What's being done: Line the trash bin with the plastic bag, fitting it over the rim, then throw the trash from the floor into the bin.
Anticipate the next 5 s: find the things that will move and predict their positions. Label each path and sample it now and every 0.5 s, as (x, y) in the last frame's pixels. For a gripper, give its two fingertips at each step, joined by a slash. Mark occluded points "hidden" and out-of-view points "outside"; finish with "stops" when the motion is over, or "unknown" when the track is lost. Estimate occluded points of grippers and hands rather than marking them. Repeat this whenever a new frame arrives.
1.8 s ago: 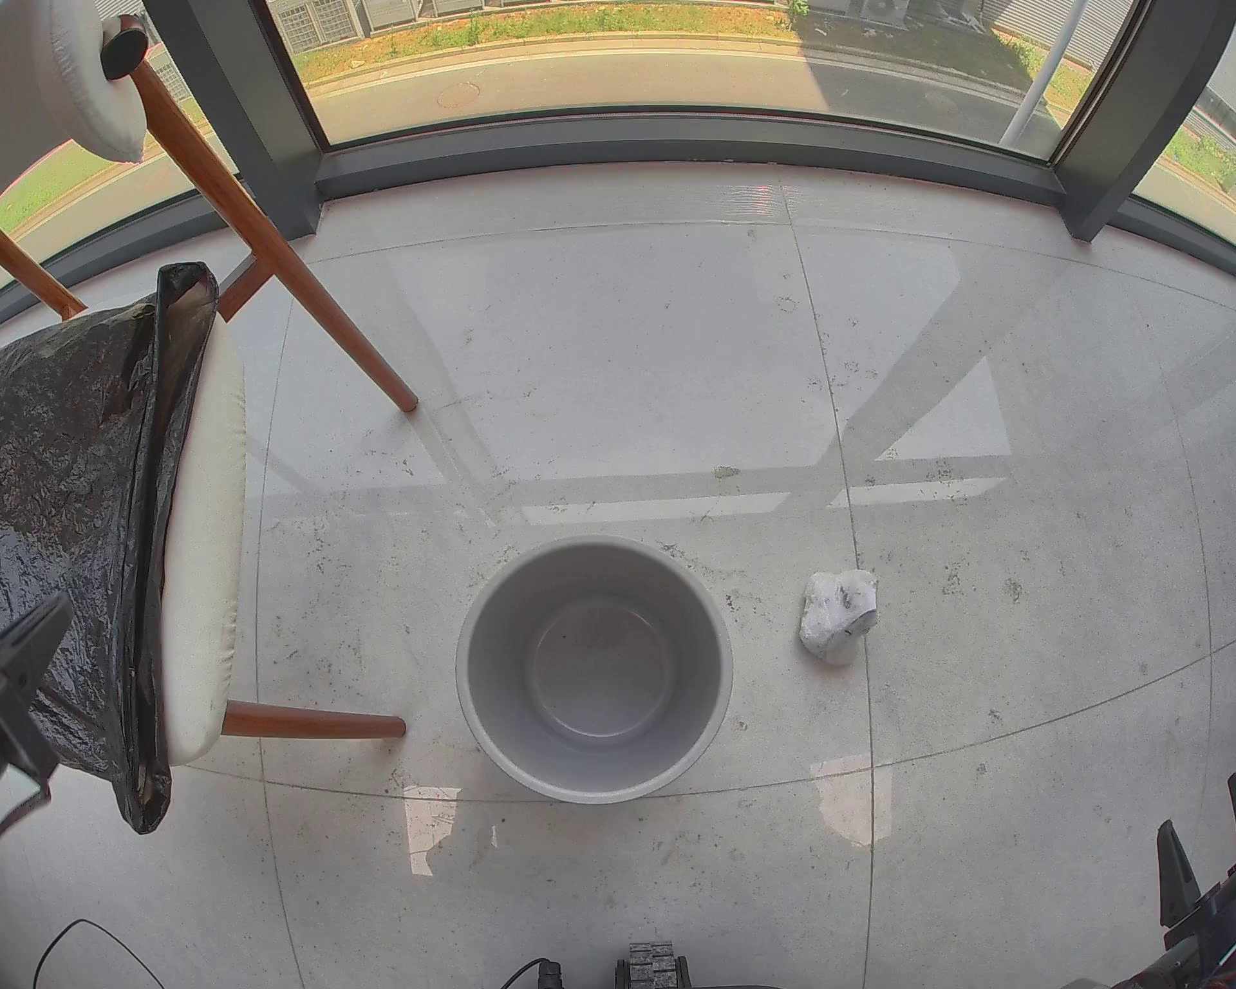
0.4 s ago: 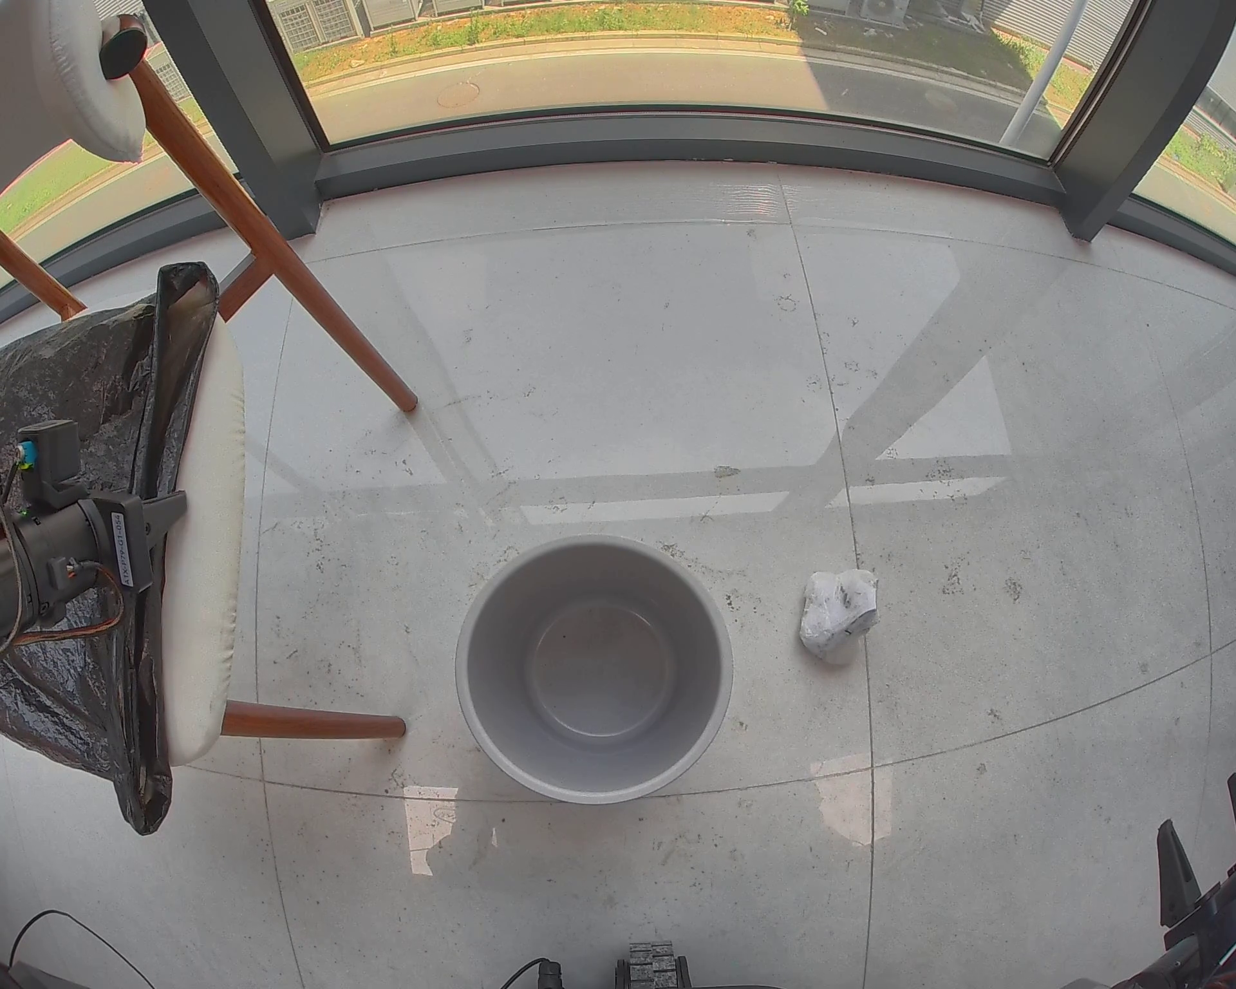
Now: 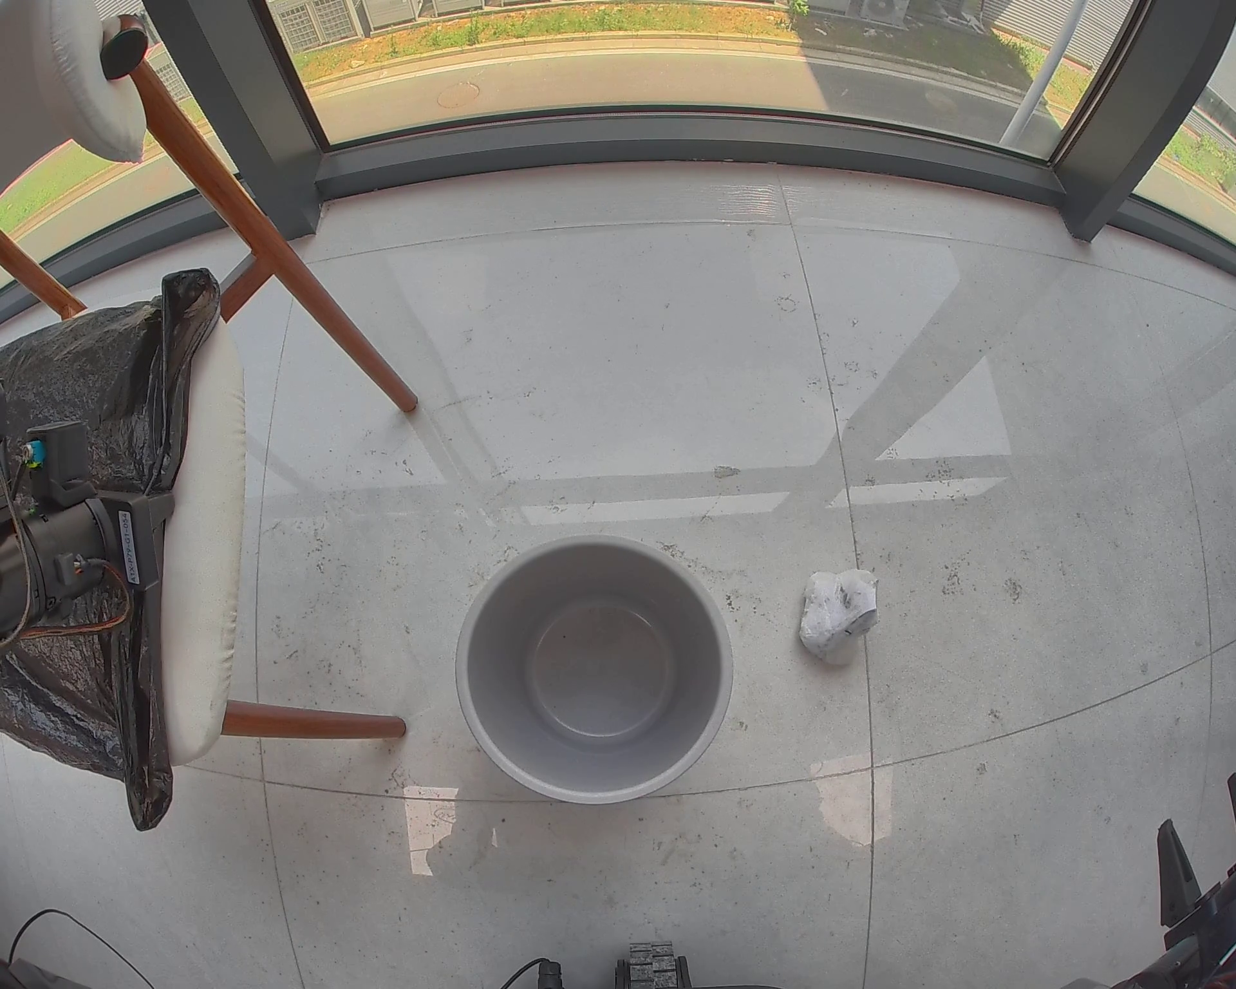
black plastic trash bag: (68, 545) (93, 543) (93, 548) (139, 552) (307, 584) (576, 666) (560, 678) (482, 633) (483, 646) (502, 677) (520, 690)
robot's left gripper: (159, 502)/(165, 502) (195, 459)/(200, 457) (185, 436)/(184, 428) (192, 399)/(186, 388) (353, 509)/(344, 500) (718, 842)/(717, 848) (540, 662)/(532, 663) (381, 541)/(373, 540) (392, 601)/(384, 600) (400, 707)/(392, 708) (541, 604)/(543, 604)

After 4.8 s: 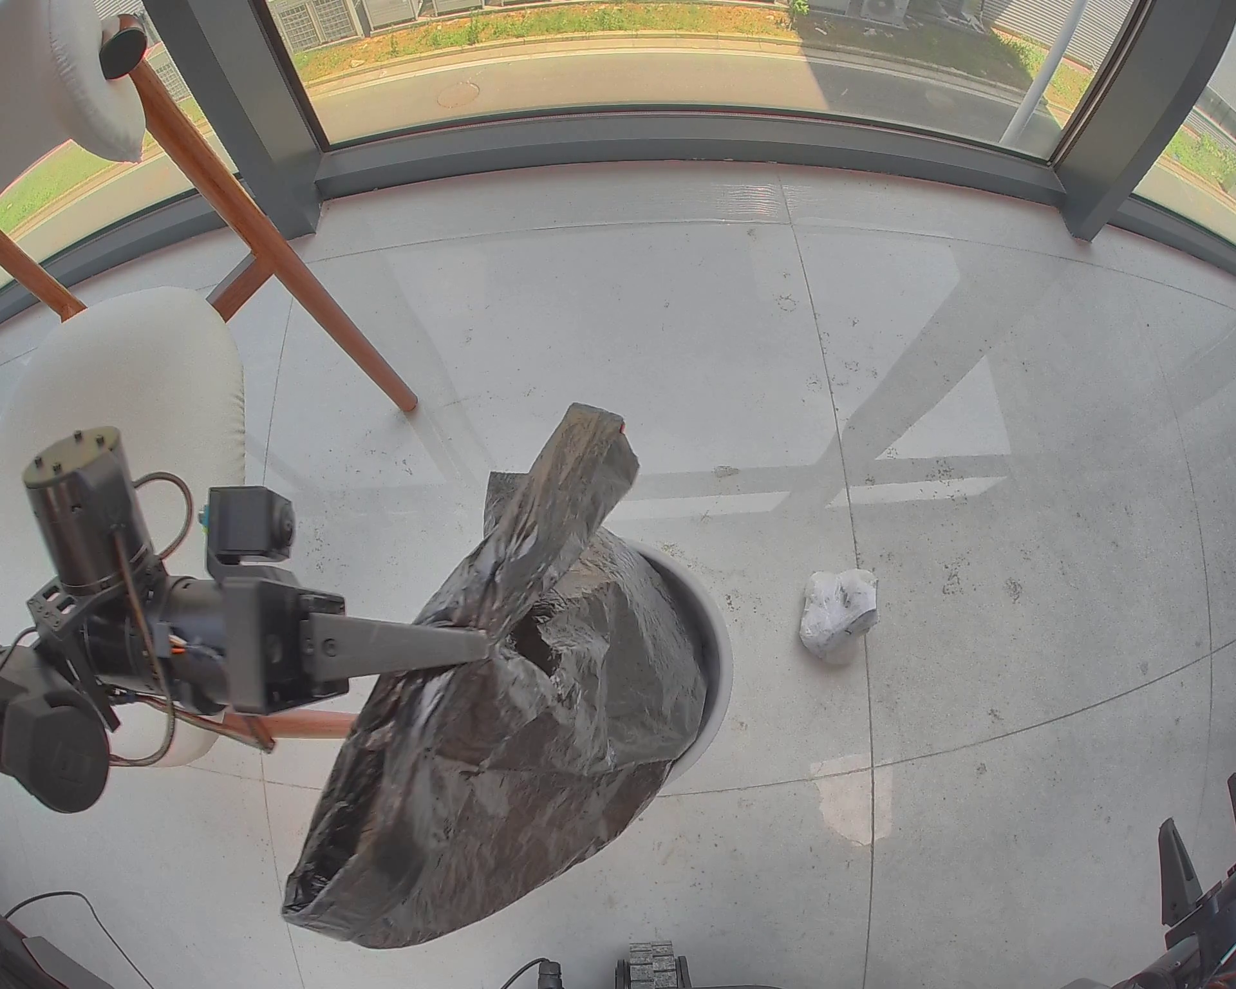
black plastic trash bag: (514, 695) (530, 683) (547, 671) (557, 661) (543, 667) (538, 675) (545, 669) (566, 662) (583, 657) stops
robot's left gripper: (483, 635)/(482, 635) (593, 543)/(598, 542) (659, 577)/(667, 580) (635, 654)/(643, 661) (610, 680)/(617, 687) (603, 690)/(610, 698) (604, 691)/(611, 699) (584, 655)/(651, 711) (548, 642)/(669, 730) (580, 587)/(708, 644) (580, 583)/(704, 620)
robot's right gripper: (1166, 826)/(1230, 784) (1166, 826)/(1230, 784) (1197, 800)/outside (1160, 712)/(1182, 684) (855, 541)/(929, 577) (630, 561)/(737, 590) (655, 550)/(660, 552) (651, 545)/(655, 545) (682, 532)/(687, 533) (674, 528)/(678, 529) (668, 523)/(673, 524)

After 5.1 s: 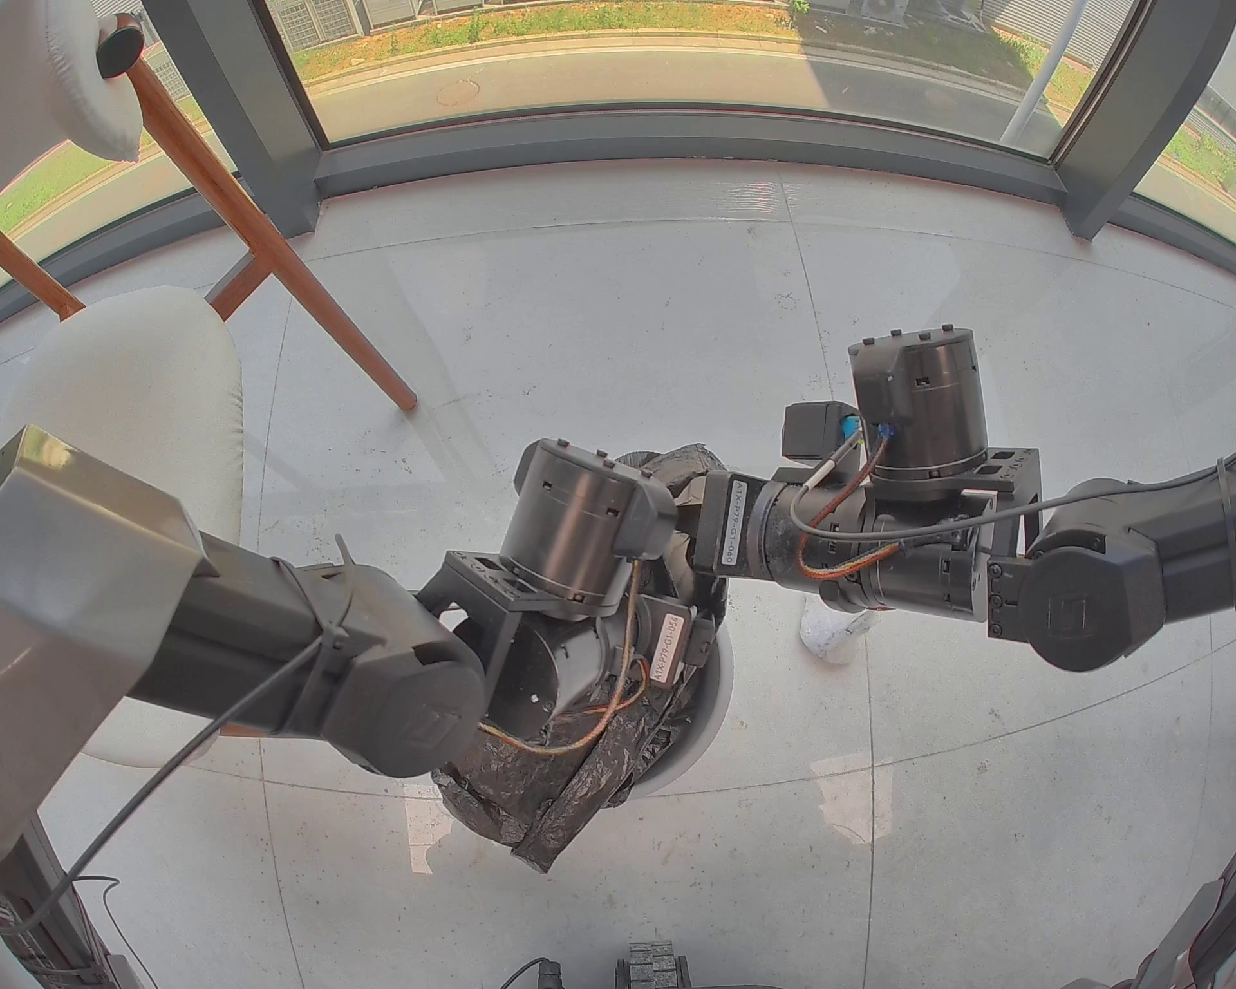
black plastic trash bag: (575, 659) (574, 660) (575, 659) (575, 641) (559, 602) (570, 609) (582, 615) (587, 616) (585, 613) (575, 606) (576, 599)
robot's left gripper: (572, 580)/(696, 616) (518, 567)/(638, 596) (566, 589)/(584, 594) (611, 552)/(616, 553) (628, 510)/(635, 509) (630, 533)/(637, 532) (638, 522)/(644, 520) (638, 512)/(645, 510) (649, 514)/(655, 511) (655, 514)/(662, 511) (659, 517)/(665, 514)
robot's right gripper: (669, 523)/(673, 524) (670, 517)/(675, 518) (674, 519)/(679, 519) (735, 592)/(739, 591) (760, 604)/(767, 603) (728, 600)/(809, 602) (717, 704)/(791, 712) (654, 611)/(719, 667) (616, 586)/(680, 651) (577, 633)/(649, 701) (577, 587)/(643, 663)

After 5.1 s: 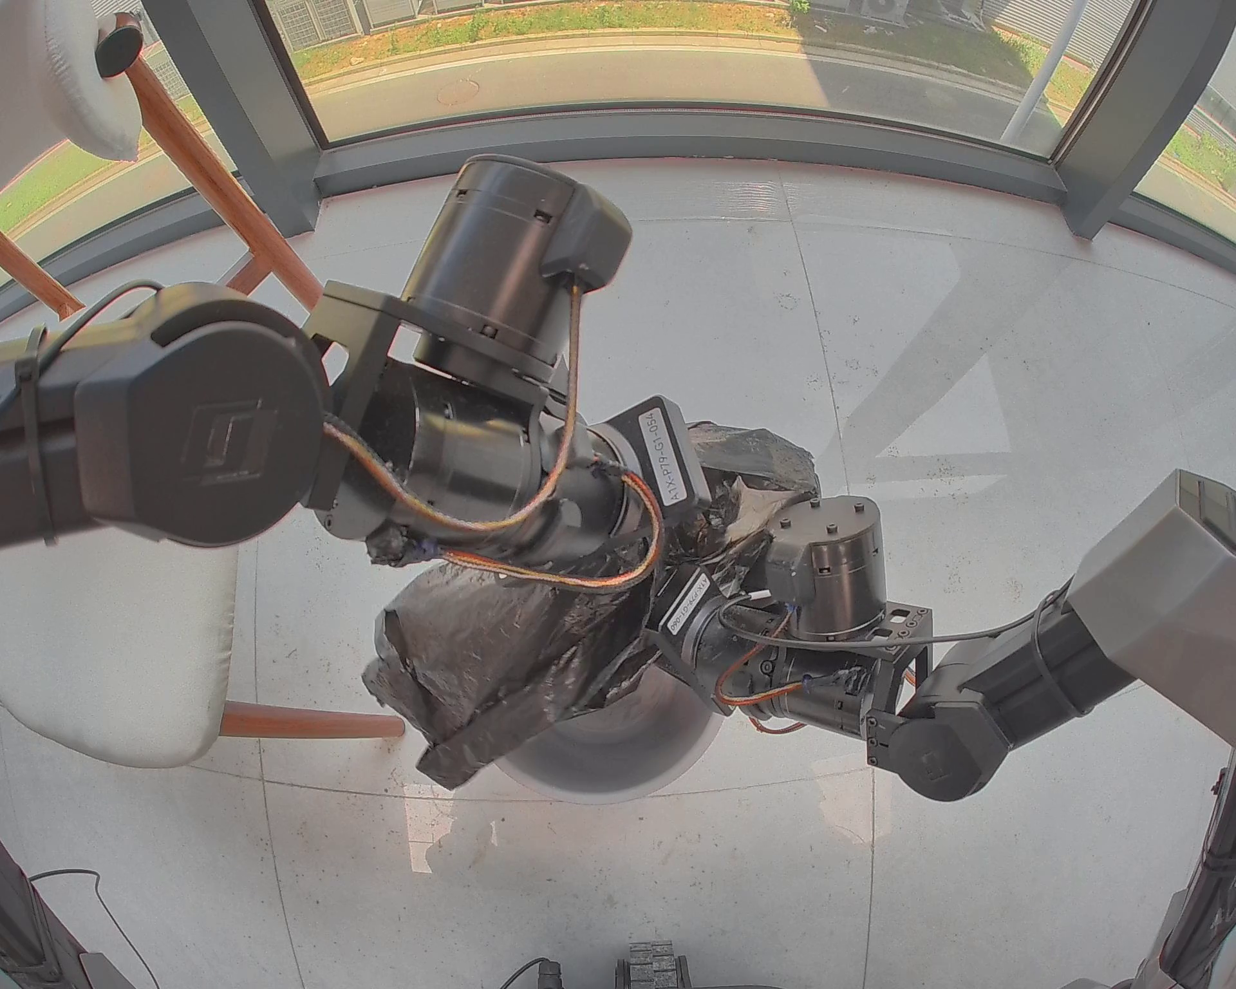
black plastic trash bag: (577, 599) (581, 605) (592, 614) (599, 626) (595, 634) (597, 657) (587, 660) (579, 663) (578, 663) (570, 663) (563, 663)
robot's left gripper: (658, 516)/(665, 513) (650, 525)/(657, 522) (638, 533)/(644, 530) (540, 552)/(546, 551) (487, 560)/(493, 559) (490, 641)/(496, 640) stops
robot's right gripper: (587, 580)/(650, 658) (619, 605)/(640, 626) (649, 644)/(652, 646) (709, 673)/(712, 674) (729, 659)/(731, 661) (737, 667)/(742, 670) (702, 642)/(771, 691) (649, 667)/(724, 714) (610, 662)/(685, 711) (613, 604)/(676, 655) (643, 622)/(646, 625)

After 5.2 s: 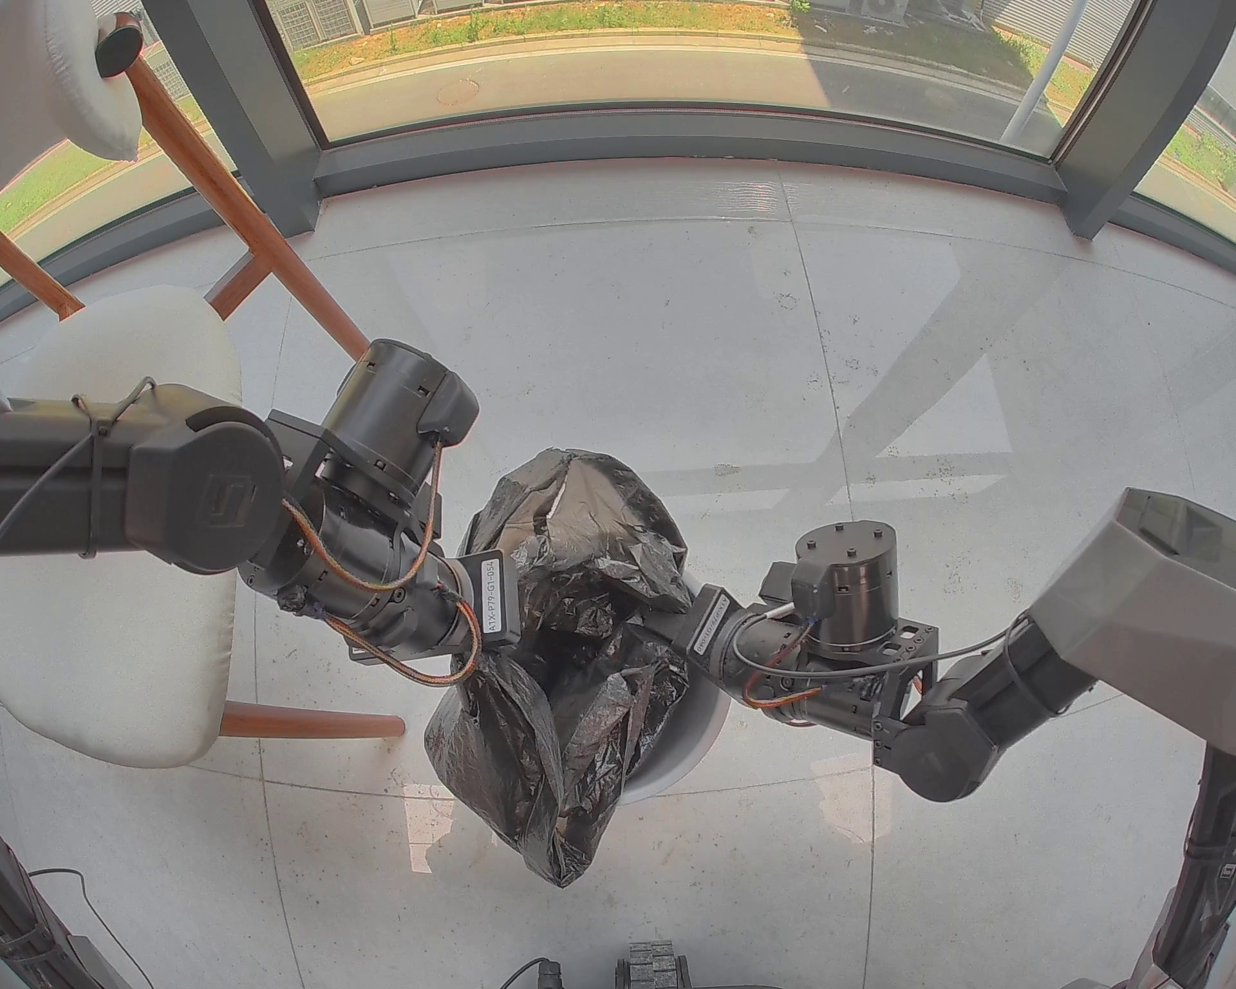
black plastic trash bag: (560, 663) (581, 659) (602, 655) (606, 651) (600, 648) (593, 645) (603, 653) (603, 653) (600, 650) (598, 646) (589, 649)
robot's left gripper: (488, 642)/(494, 641) (487, 638)/(492, 637) (474, 643)/(479, 642) (495, 588)/(500, 587) (441, 589)/(446, 588) (445, 561)/(450, 560) (398, 598)/(499, 592) (469, 672)/(581, 688) (479, 656)/(582, 670) (512, 622)/(517, 622) (412, 651)/(416, 651)
robot's right gripper: (650, 627)/(653, 629) (751, 660)/(754, 662) (787, 663)/(792, 665) (755, 591)/(817, 619) (783, 589)/(844, 618) (788, 583)/(848, 613) (793, 601)/(853, 630) (788, 614)/(850, 641) (789, 624)/(851, 650) stops

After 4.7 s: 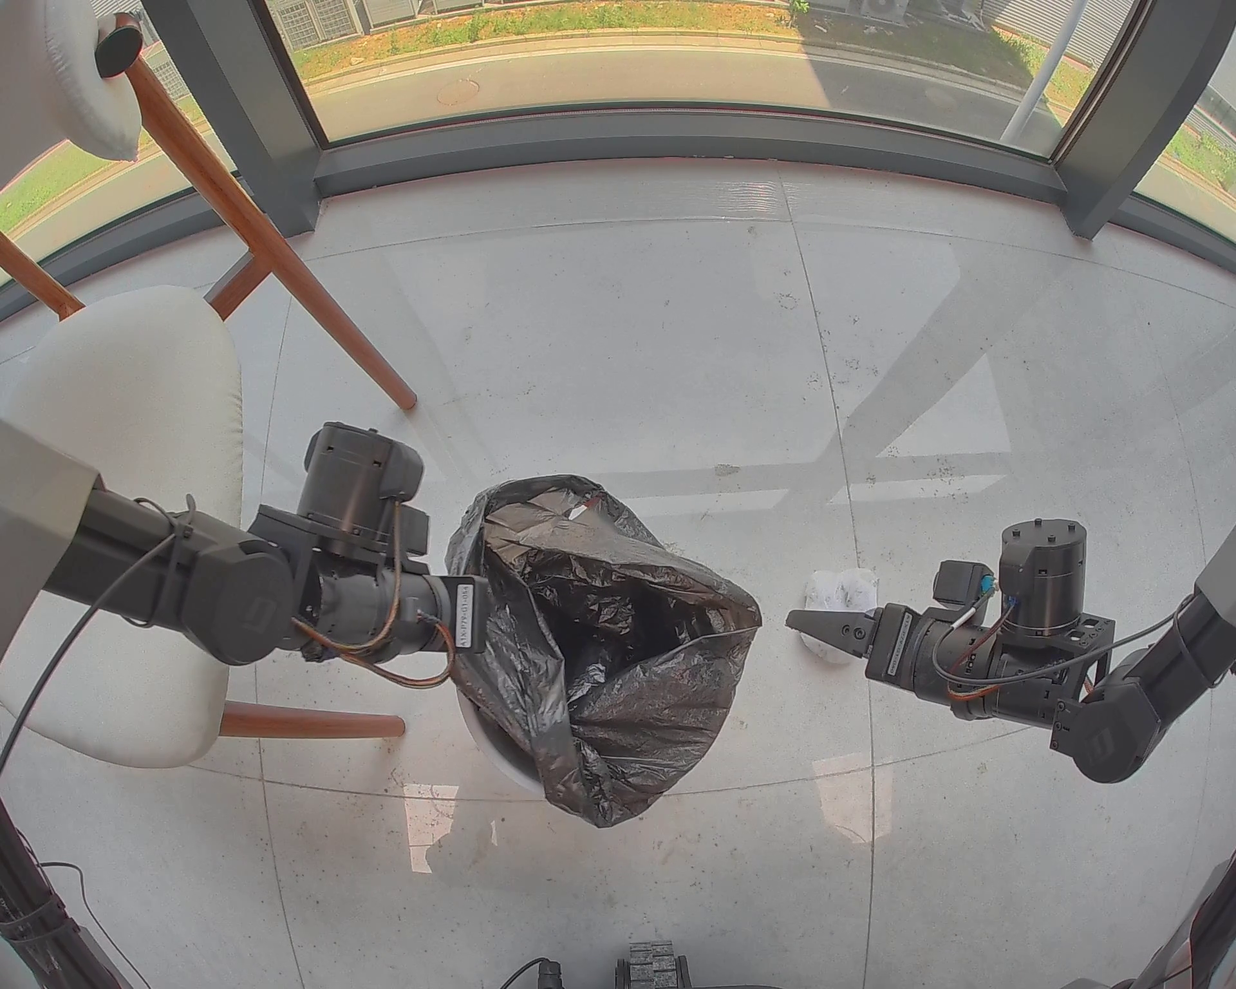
black plastic trash bag: (597, 645) (584, 652) (574, 657) (576, 657) (581, 659) stops
robot's left gripper: (469, 619)/(474, 619) (382, 656)/(387, 656) (338, 633)/(433, 628) (388, 618)/(493, 620) (423, 655)/(524, 661) (443, 649)/(448, 649) (403, 640)/(408, 640) (353, 714)/(442, 716) (343, 686)/(430, 684) (343, 660)/(437, 652) (355, 690)/(457, 700)
robot's right gripper: (792, 625)/(853, 651) (791, 629)/(853, 655) (792, 639)/(854, 664) (788, 648)/(851, 672) (786, 649)/(849, 673) (786, 650)/(849, 674) (787, 652)/(850, 676) (810, 638)/(871, 665) (851, 595)/(907, 629) (862, 603)/(921, 621) (841, 604)/(900, 610)

